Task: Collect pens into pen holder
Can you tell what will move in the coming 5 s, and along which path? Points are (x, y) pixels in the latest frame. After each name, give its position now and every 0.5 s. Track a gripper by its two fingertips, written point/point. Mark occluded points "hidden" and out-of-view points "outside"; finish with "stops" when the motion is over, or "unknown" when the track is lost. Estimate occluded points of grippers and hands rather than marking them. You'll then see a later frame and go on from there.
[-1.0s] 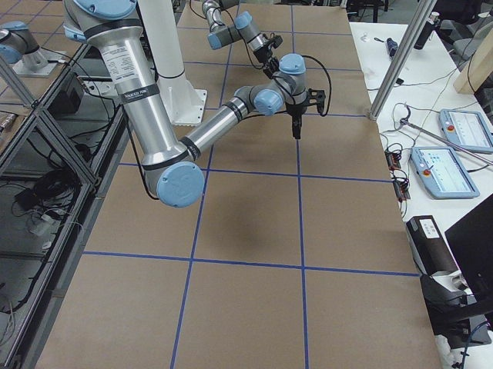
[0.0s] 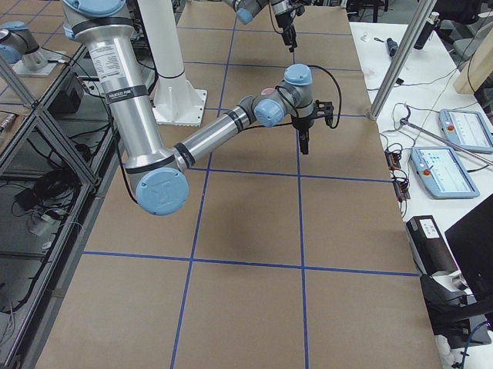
robot's left gripper: (295, 47)/(292, 51) (300, 10)/(296, 16) outside/(291, 2) outside/(284, 1) outside/(270, 4) outside/(272, 3) stops
robot's right gripper: (305, 136)/(306, 154) (306, 168)/(310, 189) (298, 207)/(300, 231) (292, 220)/(294, 245) (285, 228)/(286, 254) (286, 228)/(287, 253) (294, 224)/(296, 249) stops

